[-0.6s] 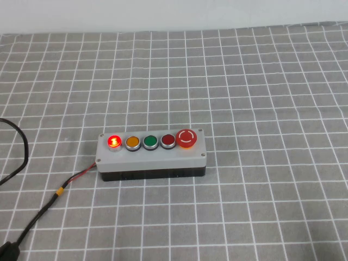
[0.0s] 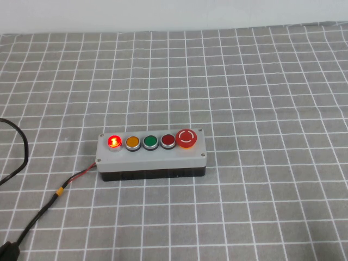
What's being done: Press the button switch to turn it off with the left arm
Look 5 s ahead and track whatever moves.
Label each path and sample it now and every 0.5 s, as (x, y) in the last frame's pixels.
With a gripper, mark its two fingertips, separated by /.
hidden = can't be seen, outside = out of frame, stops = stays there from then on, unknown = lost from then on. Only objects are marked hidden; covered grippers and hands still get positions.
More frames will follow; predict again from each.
black robot gripper: (8, 243)/(15, 244) (5, 233)/(10, 234) (1, 223)/(5, 224) outside outside outside outside outside (94, 114)/(92, 119) (106, 125)/(104, 129) (116, 134)/(113, 137)

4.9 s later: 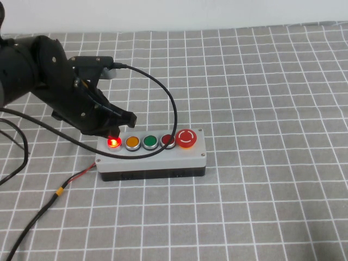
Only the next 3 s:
black robot gripper: (116, 134)/(113, 137) outside outside outside outside outside (6, 223)/(14, 225)

